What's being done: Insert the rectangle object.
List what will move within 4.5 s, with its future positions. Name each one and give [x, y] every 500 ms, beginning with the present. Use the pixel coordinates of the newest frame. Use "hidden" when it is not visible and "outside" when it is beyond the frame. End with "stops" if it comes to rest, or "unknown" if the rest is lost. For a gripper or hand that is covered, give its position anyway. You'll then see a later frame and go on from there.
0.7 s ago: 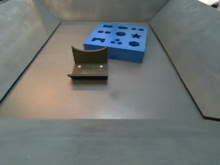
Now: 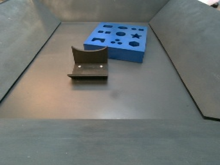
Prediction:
blue rectangular peg: hidden hidden hidden hidden hidden hidden [112, 4] [111, 10] [111, 15] [112, 20]

